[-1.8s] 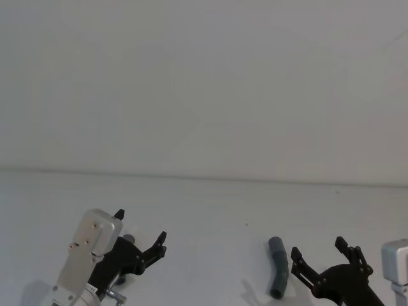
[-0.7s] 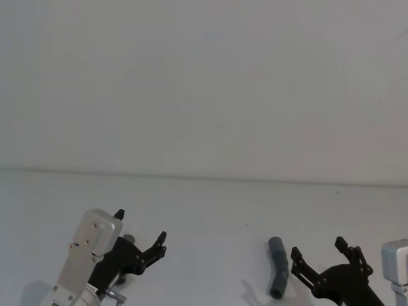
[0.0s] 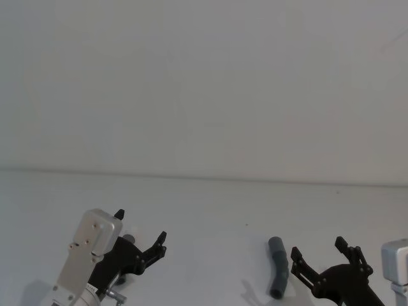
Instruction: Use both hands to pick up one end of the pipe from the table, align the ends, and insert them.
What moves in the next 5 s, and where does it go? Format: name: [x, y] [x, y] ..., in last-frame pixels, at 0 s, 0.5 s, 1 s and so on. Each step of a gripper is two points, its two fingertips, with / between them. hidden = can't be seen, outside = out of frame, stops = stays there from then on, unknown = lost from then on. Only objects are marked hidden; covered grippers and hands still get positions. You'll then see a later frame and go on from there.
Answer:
robot's left gripper: [125, 212]/[165, 234] [125, 212]/[165, 234] [125, 212]/[165, 234] [125, 212]/[165, 234] [118, 213]/[159, 232] [96, 220]/[138, 232] [88, 228]/[129, 237] [94, 234]/[133, 243] [98, 237]/[136, 247] [101, 237]/[139, 246] [104, 241]/[142, 249]

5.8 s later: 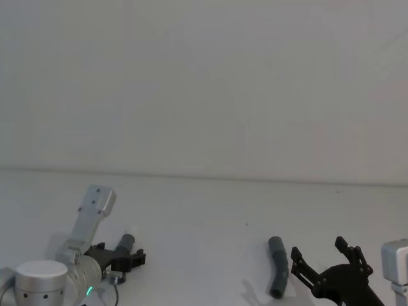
robot's left gripper: [105, 245]/[141, 253] [113, 247]/[133, 251] [117, 248]/[129, 251] stops
robot's right gripper: [292, 250]/[335, 238] [292, 250]/[335, 238] [292, 250]/[335, 238] [286, 249]/[330, 238] [267, 255]/[309, 245] [260, 251]/[301, 241] [262, 248]/[303, 241] [265, 244]/[304, 241] [266, 250]/[305, 247] [265, 252]/[304, 250] [262, 257]/[301, 256]

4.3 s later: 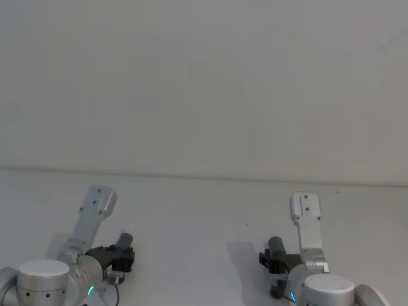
gray corrugated pipe: [279, 268] [279, 268] [282, 268] [281, 267] [281, 267] [278, 267] [272, 260] [264, 252] [256, 252] [248, 262] [243, 280]
robot's right gripper: [266, 251]/[305, 249] [263, 255]/[302, 254] [265, 257]/[296, 257] [274, 258]/[286, 258] [275, 259]/[286, 259] [272, 259]/[283, 258] [263, 250]/[273, 248] [253, 242]/[263, 238] [242, 245]/[250, 238] [232, 258]/[239, 249] [226, 283]/[231, 270]

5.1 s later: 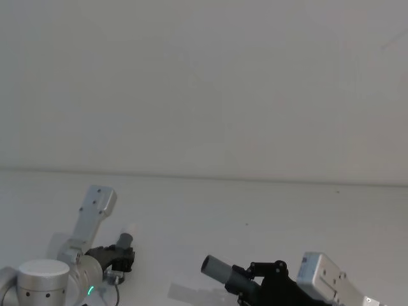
gray pipe with white connector: [121, 254] [121, 251] [121, 247] [125, 240] [137, 237] [147, 248] [154, 256] [159, 259] [166, 266] [171, 272] [175, 275]
gray corrugated pipe: [242, 284] [243, 290] [244, 297] [244, 299] [244, 299] [247, 299] [258, 298] [272, 292] [280, 283] [284, 273] [285, 270]
robot's left gripper: [117, 248]/[129, 251] [117, 248]/[129, 251] [117, 242]/[129, 246] [125, 230]/[137, 237] [141, 228]/[151, 238] [154, 242]/[162, 254] [160, 250]/[167, 263] [167, 253]/[173, 266] [175, 260]/[180, 274] [181, 269]/[185, 283] [184, 271]/[188, 285]
robot's right gripper: [225, 287]/[230, 274] [226, 299]/[230, 285] [226, 303]/[230, 289] [226, 304]/[230, 290] [226, 304]/[230, 290] [228, 304]/[231, 290] [242, 304]/[244, 289] [256, 297]/[258, 283] [266, 288]/[268, 275] [270, 277]/[273, 264] [270, 273]/[272, 261]

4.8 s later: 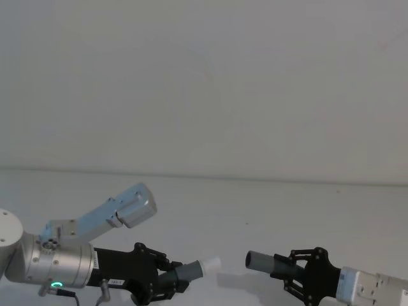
gray pipe with white connector: [175, 275] [177, 275] [182, 277] stops
gray corrugated pipe: [286, 270] [283, 272] [280, 272] [279, 272] [278, 272] [277, 272] [275, 270] [273, 268] stops
robot's left gripper: [183, 271]/[187, 285] [186, 270]/[189, 284] [190, 272]/[194, 286] [192, 272]/[196, 286] [193, 272]/[196, 286] [193, 272]/[196, 286] [194, 272]/[197, 286] [194, 271]/[197, 285] [194, 270]/[196, 284] [192, 271]/[195, 285] [193, 273]/[196, 287]
robot's right gripper: [271, 273]/[273, 260] [268, 276]/[270, 263] [265, 277]/[267, 264] [264, 275]/[266, 262] [263, 278]/[264, 265] [262, 278]/[263, 265] [260, 275]/[261, 262] [258, 274]/[259, 261] [258, 275]/[259, 262] [257, 278]/[258, 264] [257, 274]/[258, 261]

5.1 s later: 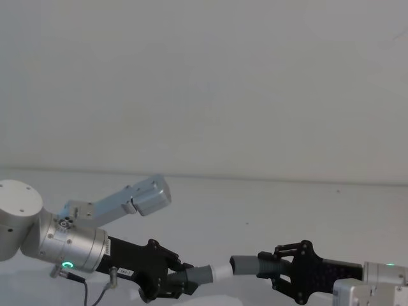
gray corrugated pipe: [271, 267] [270, 268] [268, 276] [268, 280] [268, 278] [270, 274] [270, 272] [268, 280] [267, 282] [266, 275] [265, 272]
robot's right gripper: [256, 273]/[257, 260] [254, 275]/[255, 262] [254, 283]/[254, 270] [254, 287]/[253, 274] [254, 285]/[254, 271] [255, 280]/[256, 267] [256, 279]/[256, 266] [254, 289]/[254, 276] [253, 290]/[253, 277] [251, 281]/[252, 268] [251, 278]/[252, 264]

